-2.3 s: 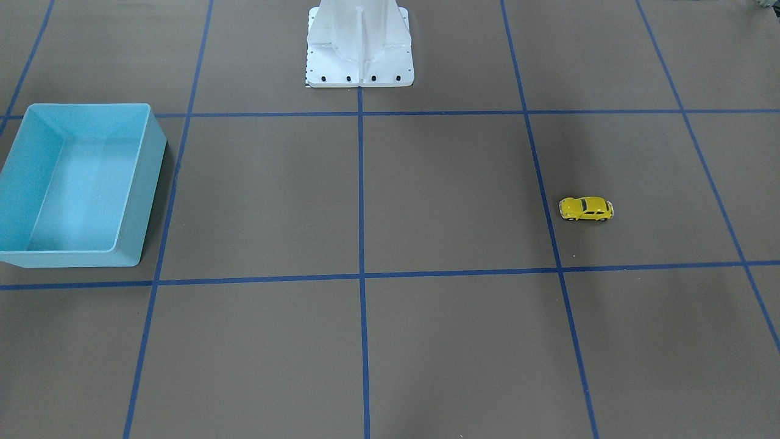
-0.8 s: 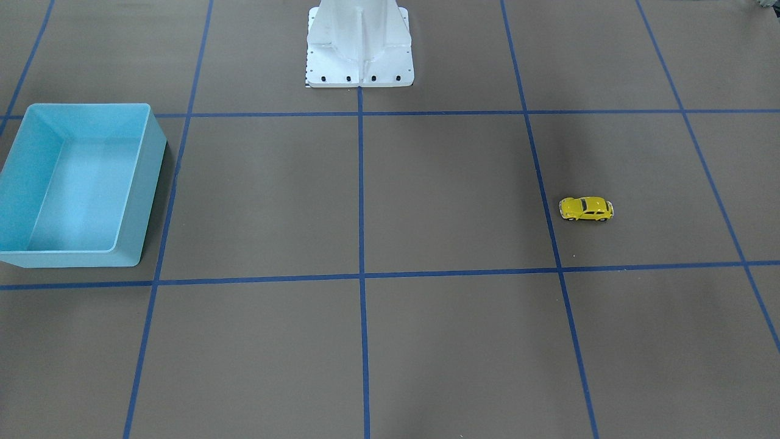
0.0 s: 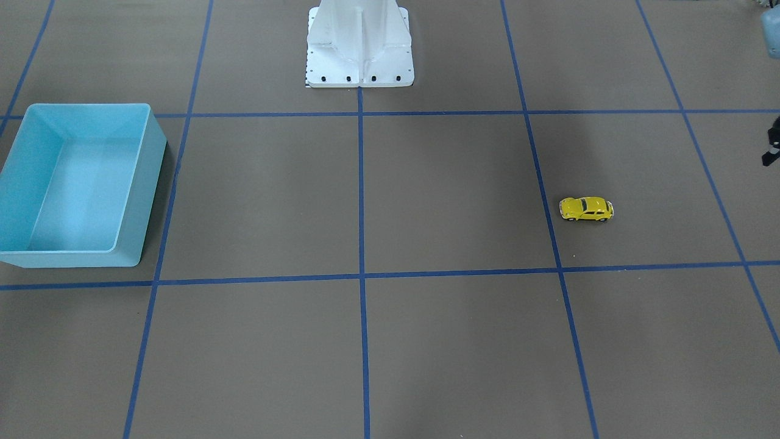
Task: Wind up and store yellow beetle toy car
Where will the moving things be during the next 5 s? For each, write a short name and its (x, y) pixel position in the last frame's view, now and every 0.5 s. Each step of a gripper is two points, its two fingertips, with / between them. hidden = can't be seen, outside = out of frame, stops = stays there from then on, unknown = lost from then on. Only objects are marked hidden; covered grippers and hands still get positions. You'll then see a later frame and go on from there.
robot's left gripper: outside/(768, 163) (682, 186)/(638, 159) (601, 190)/(581, 156) (593, 198)/(580, 162) (597, 209)/(584, 173) (596, 225)/(584, 188) (589, 229)/(578, 192) (590, 228)/(578, 191) stops

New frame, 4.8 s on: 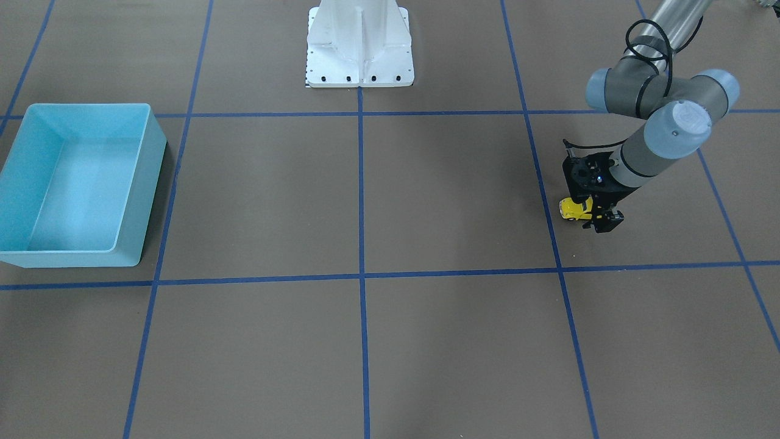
yellow beetle toy car: (586, 209) (586, 209) (585, 207) (582, 204) (580, 201) (579, 200) (578, 200) (578, 199) (580, 198) (587, 195) (596, 192)
robot's left gripper: (585, 226)/(574, 189) (583, 225)/(573, 190) (580, 220)/(573, 196) (573, 213)/(569, 194) (574, 212)/(569, 193) (572, 209)/(568, 189) (569, 211)/(565, 191) (568, 210)/(564, 190) (572, 211)/(567, 191) (577, 209)/(572, 189) (589, 203)/(584, 183)

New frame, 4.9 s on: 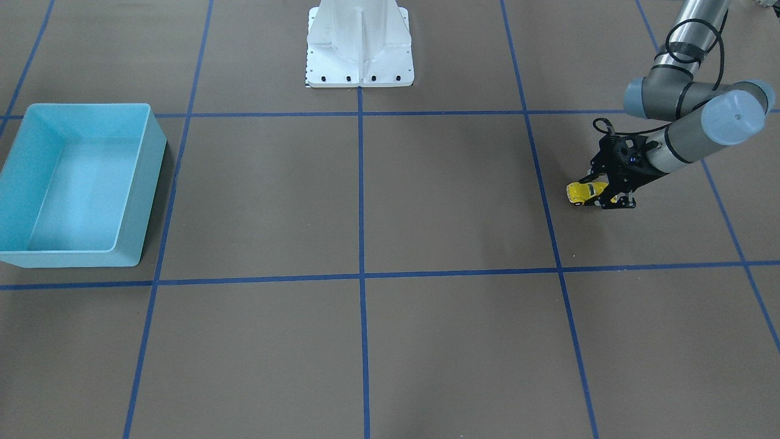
yellow beetle toy car: (592, 193) (608, 191) (623, 190) (636, 186) (634, 183) (584, 186) (482, 189) (451, 190) (420, 192) (399, 193) (399, 193)
robot's left gripper: (585, 204)/(581, 185) (602, 203)/(598, 184) (619, 203)/(614, 184) (631, 197)/(627, 179) (643, 194)/(638, 175) (658, 199)/(647, 163) (660, 200)/(649, 164) (666, 205)/(648, 168) (666, 221)/(639, 185) (712, 239)/(670, 213) outside/(749, 211)
robot's right gripper: outside outside outside outside outside outside outside outside outside outside (84, 220)/(26, 246)

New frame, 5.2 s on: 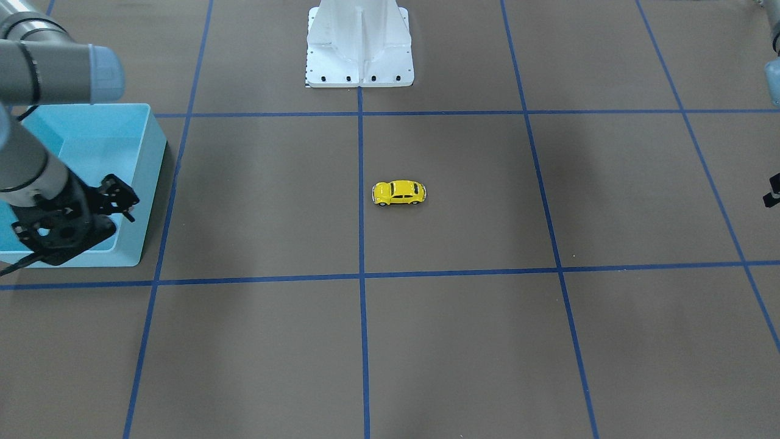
robot's left gripper: outside/(766, 205) outside outside outside outside outside stops
robot's right gripper: (127, 217)/(74, 246) (213, 189)/(170, 222) (304, 157)/(273, 192) (334, 156)/(312, 192) (364, 159)/(348, 196) (394, 162)/(382, 198) (399, 163)/(390, 197) (401, 164)/(394, 196) (405, 166)/(397, 198) (405, 172)/(397, 204) (411, 181)/(404, 206)

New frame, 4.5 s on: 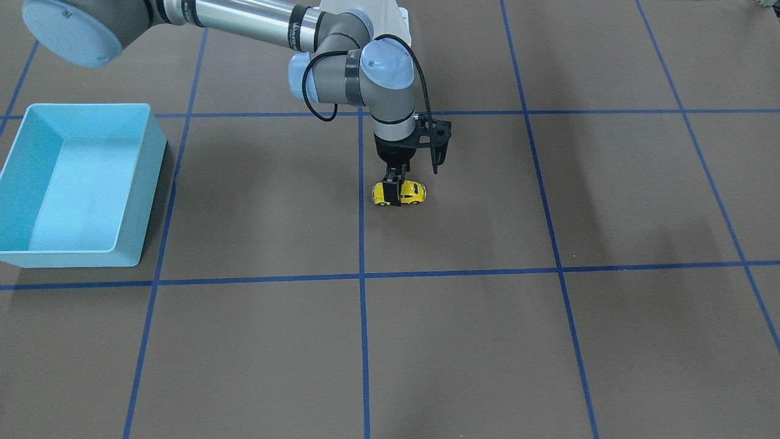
yellow beetle toy car: (399, 193) (394, 180) (389, 168) (338, 153) (229, 151) (131, 152) (116, 172) (100, 191) (87, 209) stops
robot's right gripper: (405, 172)/(397, 204) (411, 181)/(404, 206) (410, 171)/(406, 188) (355, 144)/(347, 162) (227, 152)/(214, 172) (140, 137)/(128, 158) (103, 161)/(96, 180) (92, 179)/(85, 198) (101, 174)/(92, 195) (35, 160)/(1, 200) outside

